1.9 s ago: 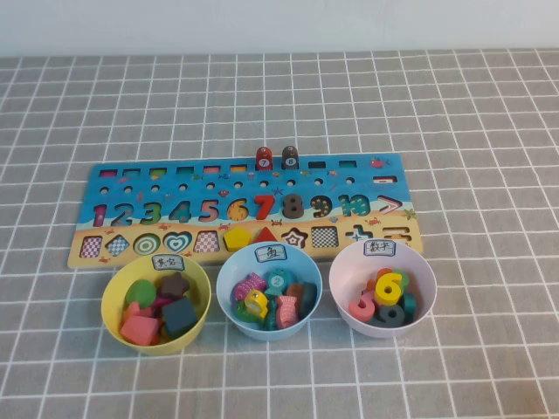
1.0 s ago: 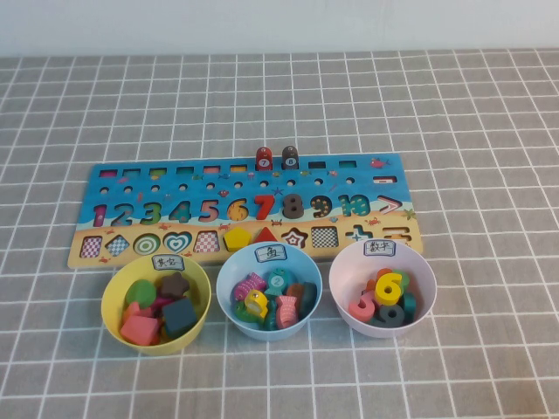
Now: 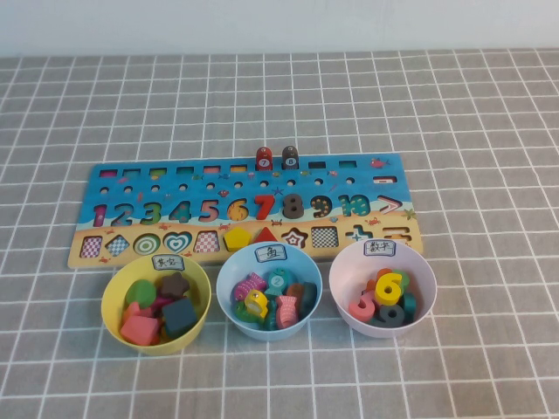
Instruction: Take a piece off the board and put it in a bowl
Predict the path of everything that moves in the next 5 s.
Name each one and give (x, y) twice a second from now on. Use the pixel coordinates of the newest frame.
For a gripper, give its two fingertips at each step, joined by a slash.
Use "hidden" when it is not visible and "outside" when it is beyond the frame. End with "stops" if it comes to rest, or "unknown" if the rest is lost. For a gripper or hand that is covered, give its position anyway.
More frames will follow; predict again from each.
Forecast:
robot's right gripper: outside outside (461, 227)/(461, 227) (352, 192)/(352, 192) (295, 185)/(295, 185) (288, 198)/(314, 197) (289, 209)/(315, 208) (281, 209)/(307, 208) (279, 208)/(305, 206) (279, 203)/(305, 201) (278, 208)/(303, 206)

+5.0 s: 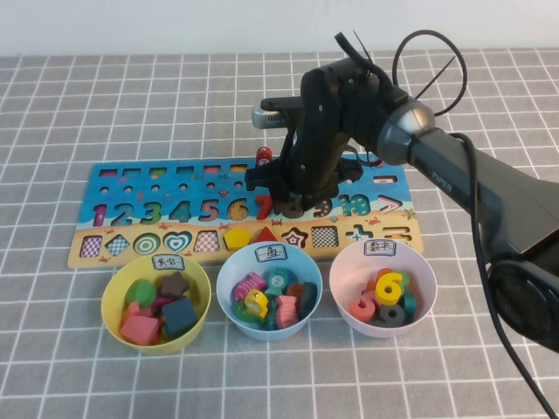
brown number 8 piece: (293, 206) (293, 206) (293, 206) (297, 172) (327, 186) (403, 258) hidden hidden hidden hidden hidden
robot's right gripper: (278, 208)/(303, 206) (284, 209)/(302, 207) (287, 208)/(304, 206) (290, 172)/(309, 170) (320, 183)/(341, 179) (390, 256)/(412, 253) (401, 285)/(423, 284) (396, 279)/(417, 277) (392, 288)/(413, 286) (391, 298)/(412, 295) (385, 299)/(418, 295)

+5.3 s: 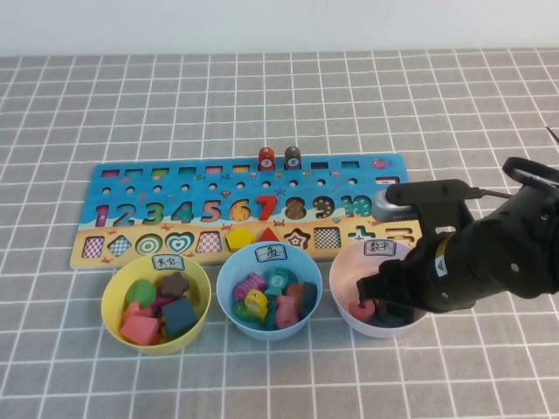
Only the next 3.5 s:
robot's right gripper: (385, 298)/(417, 294) (382, 290)/(414, 287) (376, 289)/(408, 289) (405, 287)/(419, 286) (463, 297)/(463, 297) outside outside outside

